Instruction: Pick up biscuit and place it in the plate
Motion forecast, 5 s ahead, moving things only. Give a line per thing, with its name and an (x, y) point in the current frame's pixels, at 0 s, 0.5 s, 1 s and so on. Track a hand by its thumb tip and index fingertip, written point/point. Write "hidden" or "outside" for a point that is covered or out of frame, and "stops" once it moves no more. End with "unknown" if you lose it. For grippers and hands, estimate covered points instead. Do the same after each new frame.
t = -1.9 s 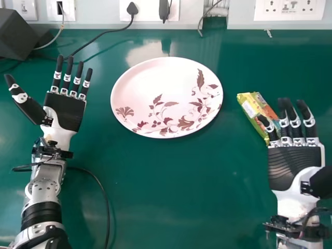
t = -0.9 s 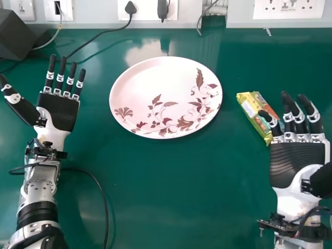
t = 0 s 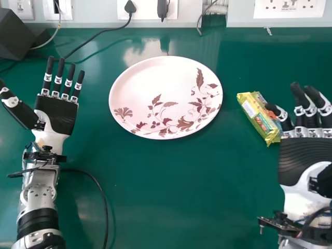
left robot hand: (0, 79)/(51, 58) (1, 78)/(52, 58) (1, 78)/(54, 58) (2, 78)/(56, 57) (3, 77)/(57, 56) (3, 77)/(57, 56) (4, 76)/(58, 56) (5, 75)/(59, 55) (6, 75)/(60, 54) (6, 74)/(61, 53) (6, 74)/(62, 52)
right robot hand: (331, 123)/(307, 88) (331, 112)/(299, 77) (331, 105)/(288, 74) (305, 104)/(279, 74) (278, 102)/(269, 74) (253, 110)/(261, 78) (242, 110)/(260, 84) (243, 110)/(266, 88) (244, 110)/(272, 93) (245, 110)/(278, 93) (246, 112)/(284, 88)

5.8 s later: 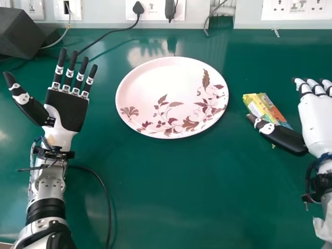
left robot hand: (6, 74)/(64, 50) (7, 73)/(64, 50) (9, 73)/(65, 51) (10, 73)/(65, 51) (15, 73)/(70, 52) (19, 72)/(75, 53) (15, 72)/(72, 52) stops
right robot hand: (247, 116)/(294, 80) (248, 116)/(292, 82) (248, 117)/(290, 84) (249, 118)/(289, 87) (249, 122)/(286, 93) (248, 127)/(282, 99) (250, 133)/(281, 106) (249, 133)/(281, 108) (250, 128)/(283, 106) (250, 127)/(284, 104) (250, 126)/(285, 103)

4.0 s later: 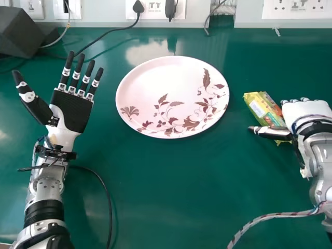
yellow biscuit packet: (271, 117) (271, 117) (271, 117) (271, 117) (271, 117) (274, 115) (277, 114) (280, 113) (282, 114) (284, 116) (287, 118)
left robot hand: (15, 72)/(72, 52) (14, 73)/(71, 52) (13, 73)/(70, 52) (12, 75)/(68, 53) (10, 76)/(64, 55) (10, 77)/(63, 55) (10, 78)/(63, 56) stops
right robot hand: (250, 128)/(283, 106) (250, 127)/(284, 104) (250, 126)/(285, 103) (251, 126)/(286, 104) (251, 126)/(286, 105) (256, 123)/(287, 106) (261, 121)/(288, 107) (267, 118)/(289, 107) (268, 119)/(291, 108) (270, 120)/(293, 110) (273, 121)/(297, 111)

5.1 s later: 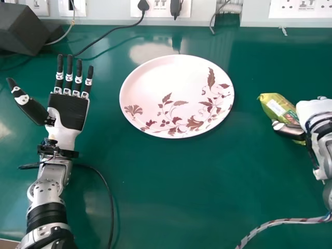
yellow biscuit packet: (288, 118) (289, 116) (288, 107) (287, 99) (285, 91) (276, 81) (266, 73) (256, 68) (244, 64) (231, 64) (217, 63)
left robot hand: (9, 79)/(60, 56) (9, 79)/(59, 56) (10, 79)/(59, 56) (11, 78)/(59, 55) (12, 78)/(60, 55) (12, 78)/(60, 55) (15, 76)/(63, 53) (25, 72)/(70, 49) (33, 68)/(76, 46) (35, 68)/(78, 47) (37, 68)/(79, 47)
right robot hand: (273, 121)/(297, 111) (274, 118)/(299, 108) (273, 111)/(298, 99) (271, 103)/(297, 91) (269, 95)/(296, 82) (260, 87)/(287, 73) (251, 80)/(277, 65) (241, 76)/(266, 60) (231, 72)/(254, 56) (218, 72)/(240, 56) (206, 72)/(226, 55)

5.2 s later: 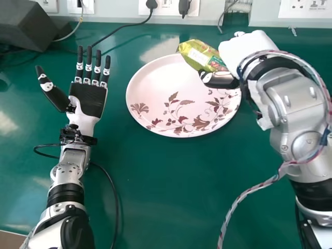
yellow biscuit packet: (212, 63) (199, 64) (188, 66) (181, 76) (178, 85) (177, 92) (176, 95) stops
right robot hand: (201, 72)/(220, 55) (190, 73)/(208, 56) (179, 75)/(196, 58) (174, 85)/(189, 69) (171, 93)/(186, 78) (171, 100)/(185, 85) (170, 103)/(185, 88) (168, 103)/(183, 87) stops

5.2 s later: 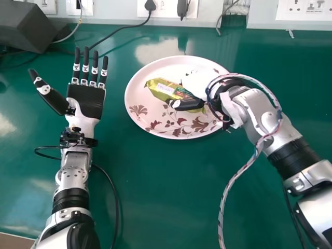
yellow biscuit packet: (175, 95) (177, 97) (177, 107) stops
left robot hand: (31, 71)/(77, 49) (34, 66)/(81, 45) (36, 65)/(83, 45) (37, 65)/(84, 44) (38, 64)/(85, 44) (39, 64)/(87, 44) (39, 63)/(88, 43) (39, 63)/(88, 41) (39, 62)/(88, 41) (39, 63)/(88, 42) (39, 64)/(87, 45)
right robot hand: (168, 102)/(184, 88) (169, 103)/(185, 90) (166, 114)/(186, 96) (168, 106)/(189, 92) (170, 98)/(193, 86) (171, 93)/(195, 81) (173, 91)/(195, 74) (174, 92)/(194, 64) (178, 91)/(197, 52) (183, 90)/(202, 44) (187, 93)/(207, 43)

